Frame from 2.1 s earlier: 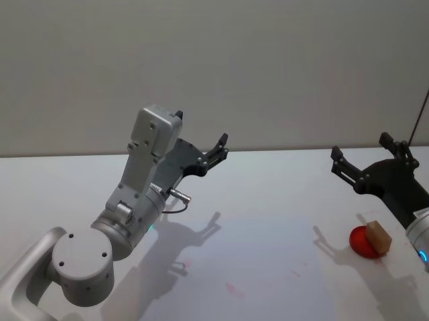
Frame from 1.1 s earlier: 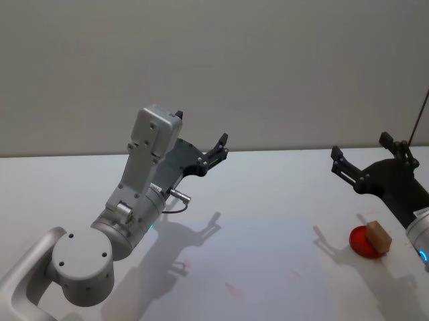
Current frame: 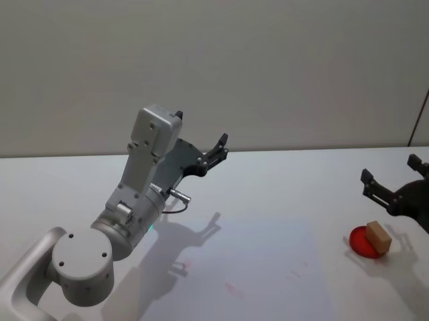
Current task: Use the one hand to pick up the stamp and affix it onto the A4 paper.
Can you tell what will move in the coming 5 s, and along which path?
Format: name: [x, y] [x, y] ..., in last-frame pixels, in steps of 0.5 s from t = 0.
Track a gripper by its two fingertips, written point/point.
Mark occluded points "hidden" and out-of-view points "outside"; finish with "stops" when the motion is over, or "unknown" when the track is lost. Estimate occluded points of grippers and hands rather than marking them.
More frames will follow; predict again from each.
robot's right gripper: [364, 176]/[409, 161] [374, 198]/[417, 183] [379, 213]/[421, 199] [376, 227]/[417, 214] [372, 233]/[412, 220] [366, 236]/[406, 223] [361, 237]/[400, 224] [357, 238]/[396, 224] [361, 236]/[390, 225] [371, 233]/[382, 228] [372, 233]/[381, 229]

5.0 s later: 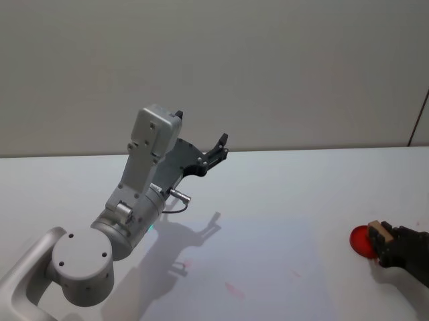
wooden stamp: [379, 236] [381, 237] [382, 237] [377, 229] [353, 206] [308, 215] [269, 238] [255, 253] [257, 264] [262, 268] [266, 269]
robot's right gripper: [372, 233]/[381, 229] [374, 234]/[382, 231] [374, 236]/[383, 233] [370, 226]/[379, 223] [349, 201]/[358, 197] [306, 210]/[313, 204] [257, 241]/[264, 233] [246, 253]/[253, 246] [248, 266]/[255, 258] [254, 268]/[261, 260] [259, 269]/[266, 262]

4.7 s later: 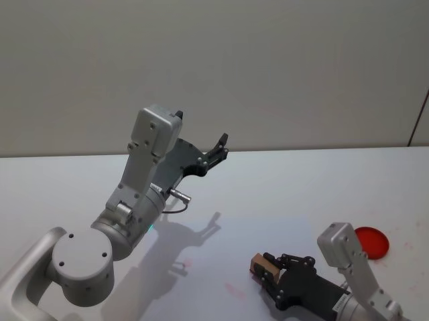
wooden stamp: [265, 269] [267, 269] [268, 270] [269, 267] [259, 248] [254, 223] [290, 205] [343, 206] [371, 217] [382, 225] [382, 230]
robot's right gripper: [257, 268]/[263, 261] [260, 269]/[267, 262] [262, 272]/[269, 265] [263, 268]/[270, 261] [252, 247]/[259, 240] [247, 222]/[254, 215] [283, 204]/[291, 198] [337, 203]/[346, 198] [366, 215]/[374, 210] [376, 223]/[384, 218] [378, 231]/[386, 226]

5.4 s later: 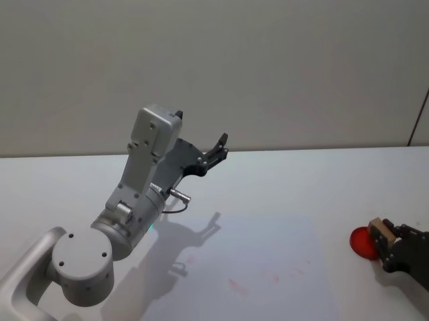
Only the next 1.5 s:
robot's right gripper: [374, 231]/[383, 227] [372, 233]/[380, 229] [364, 236]/[379, 228] [354, 225]/[388, 209]

